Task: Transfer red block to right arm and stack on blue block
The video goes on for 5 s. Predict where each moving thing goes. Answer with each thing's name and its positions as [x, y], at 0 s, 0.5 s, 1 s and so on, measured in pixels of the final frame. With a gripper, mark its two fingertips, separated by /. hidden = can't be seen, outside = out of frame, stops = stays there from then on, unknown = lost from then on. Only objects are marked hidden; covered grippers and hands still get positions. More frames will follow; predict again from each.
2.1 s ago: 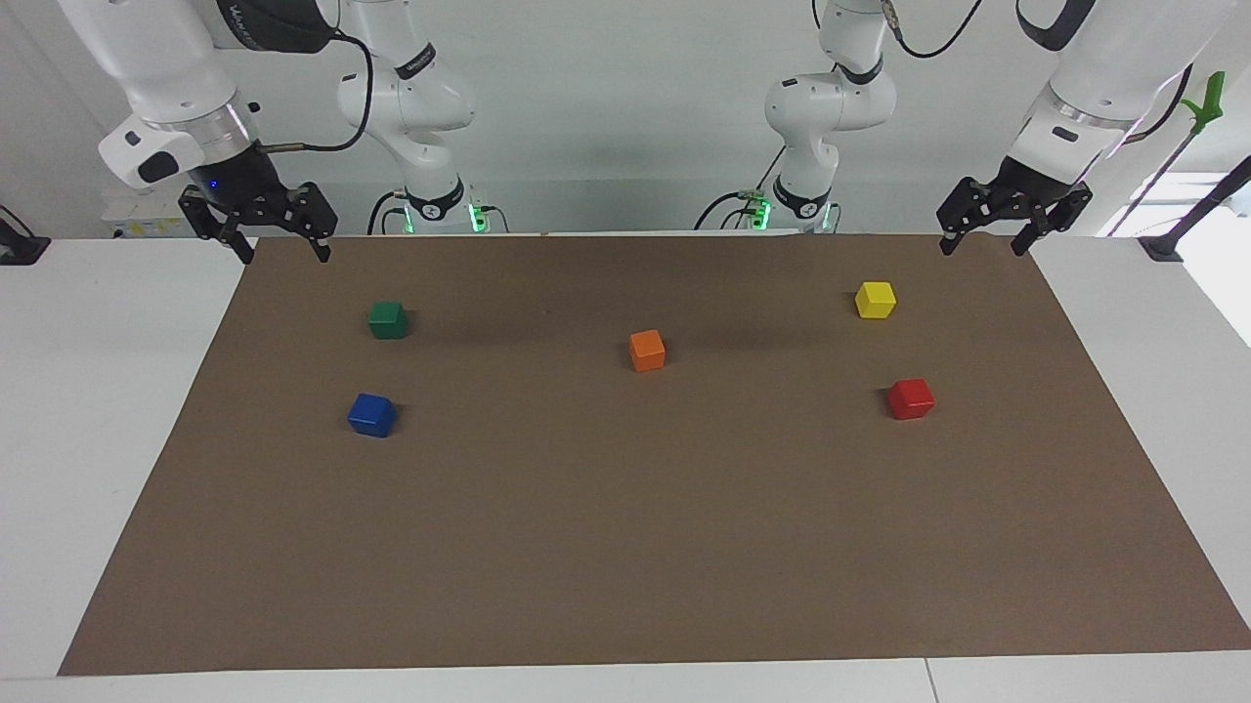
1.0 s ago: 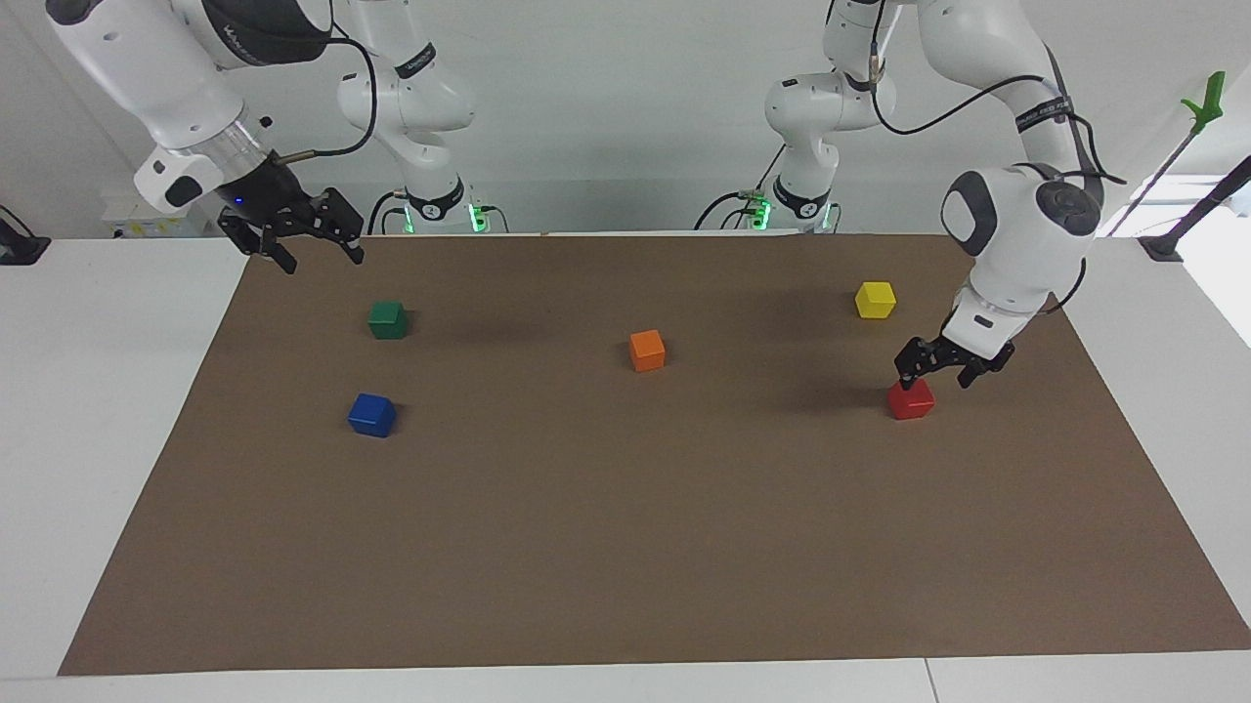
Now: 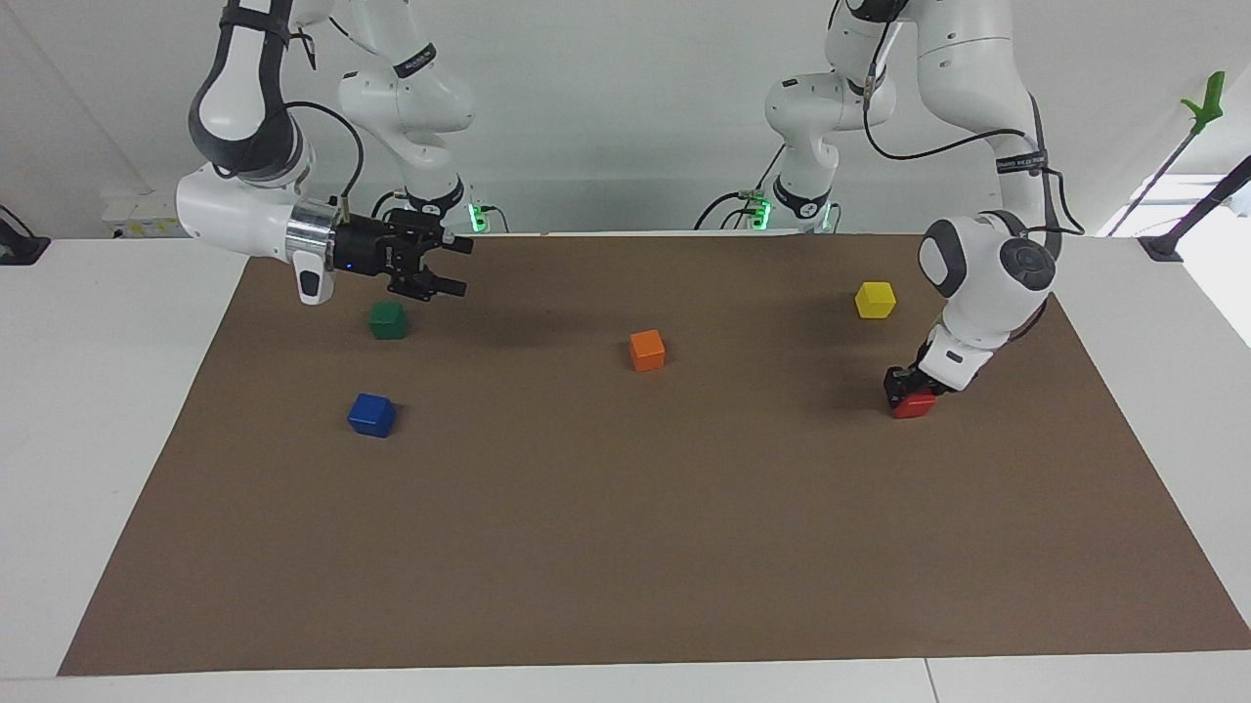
red block: [911, 398] [870, 348] [726, 266] [661, 236] [617, 226] [601, 218] [598, 218] [599, 218] [596, 219] [591, 219] [561, 203]
robot's left gripper: [895, 403]/[924, 400] [855, 357]/[880, 346] [712, 285]/[724, 262] [662, 261]/[663, 232] [614, 252]/[610, 222] [597, 242]/[592, 212] [598, 242]/[593, 212] [599, 243]/[593, 213] [638, 241]/[622, 191] [766, 278]/[760, 235] [860, 286]/[891, 256]
robot's right gripper: [466, 289]/[473, 249] [533, 247]/[519, 203] [585, 202]/[555, 159] [595, 207]/[557, 179] [614, 220]/[575, 198] [621, 230]/[583, 205] [623, 232]/[597, 214] [623, 234]/[601, 219] [622, 238]/[600, 222] [618, 235]/[595, 218] [581, 218]/[567, 196]

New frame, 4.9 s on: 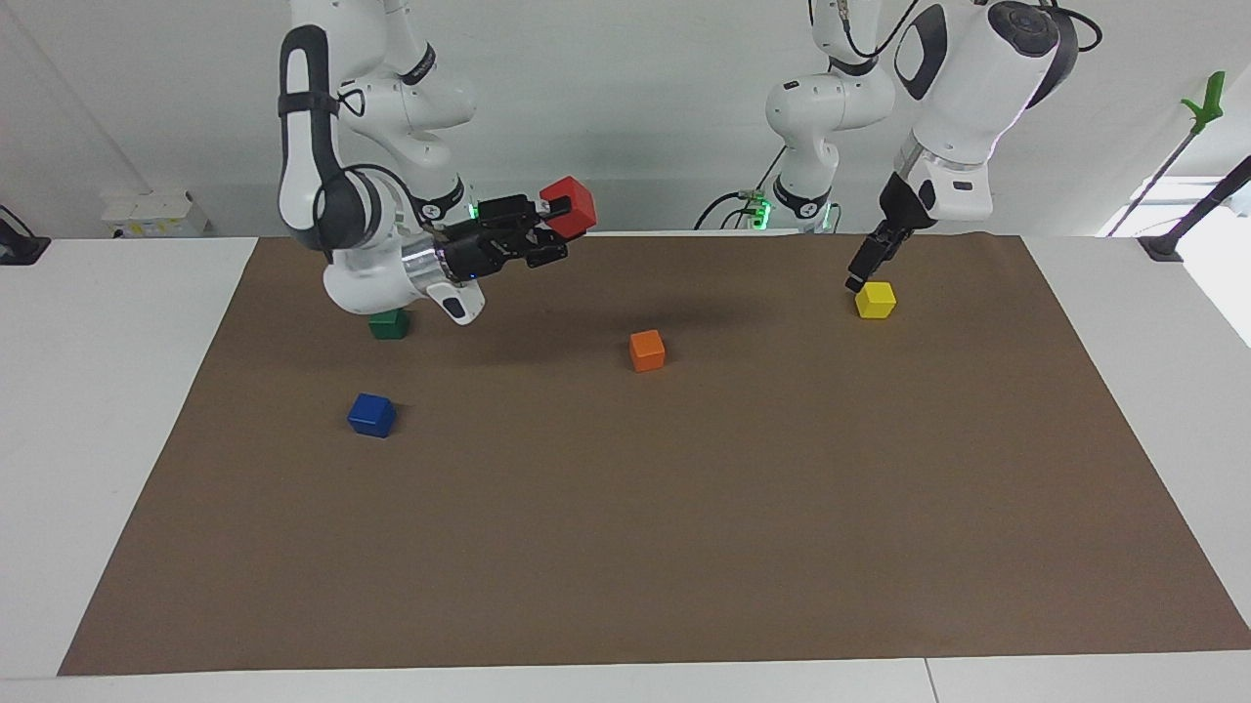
red block: [567, 207] [527, 180] [473, 183] [395, 239] [360, 301] [355, 357] [355, 386] [359, 397] stops
robot's left gripper: [854, 287]/[882, 256] [900, 265]/[958, 249] [918, 259]/[982, 249] [915, 260]/[977, 250] [924, 265]/[986, 254] [926, 277]/[989, 267] stops
robot's right gripper: [589, 225]/[572, 205] [540, 202]/[542, 177] [468, 206]/[491, 188] [377, 251]/[415, 247] [341, 310]/[380, 312] [341, 368]/[378, 375] [338, 391]/[372, 402] [341, 401]/[375, 412] [336, 405]/[369, 417] [333, 405]/[366, 417] [324, 400]/[374, 418]

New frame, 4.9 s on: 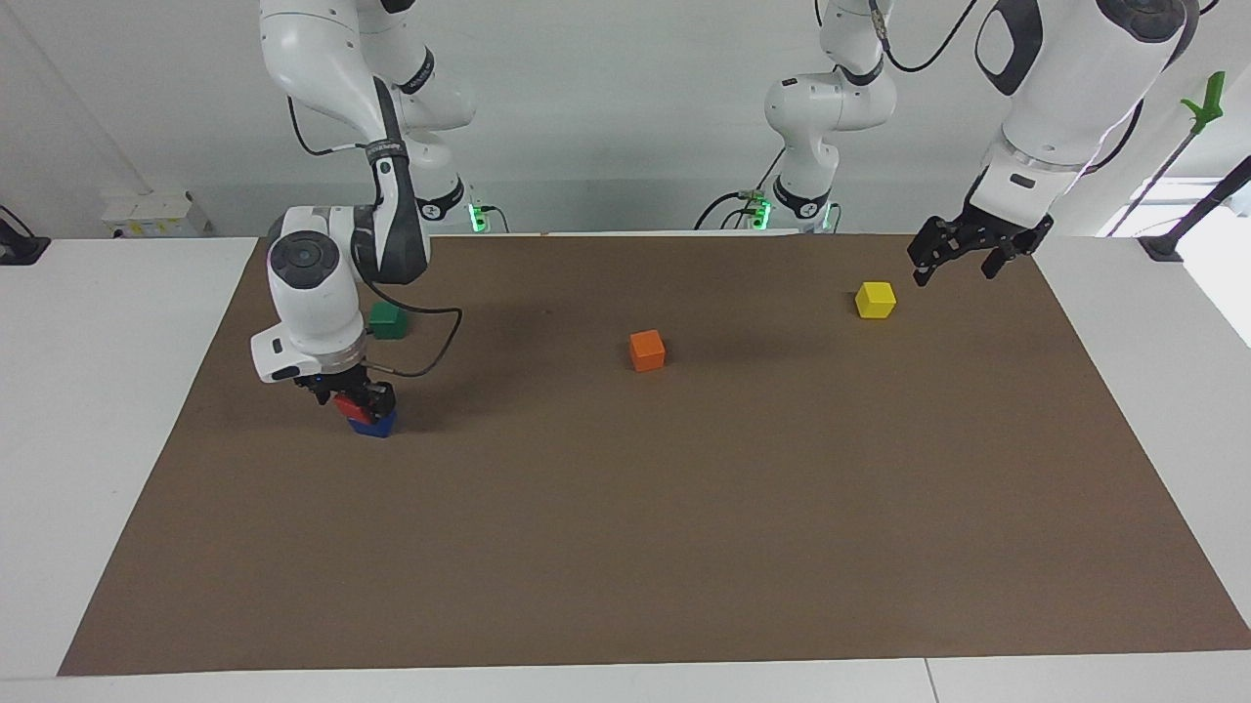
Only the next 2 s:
robot's right gripper: [326, 401]/[372, 418] [317, 398]/[370, 418] [273, 359]/[342, 365] [252, 267]/[327, 269] [252, 225]/[325, 228]

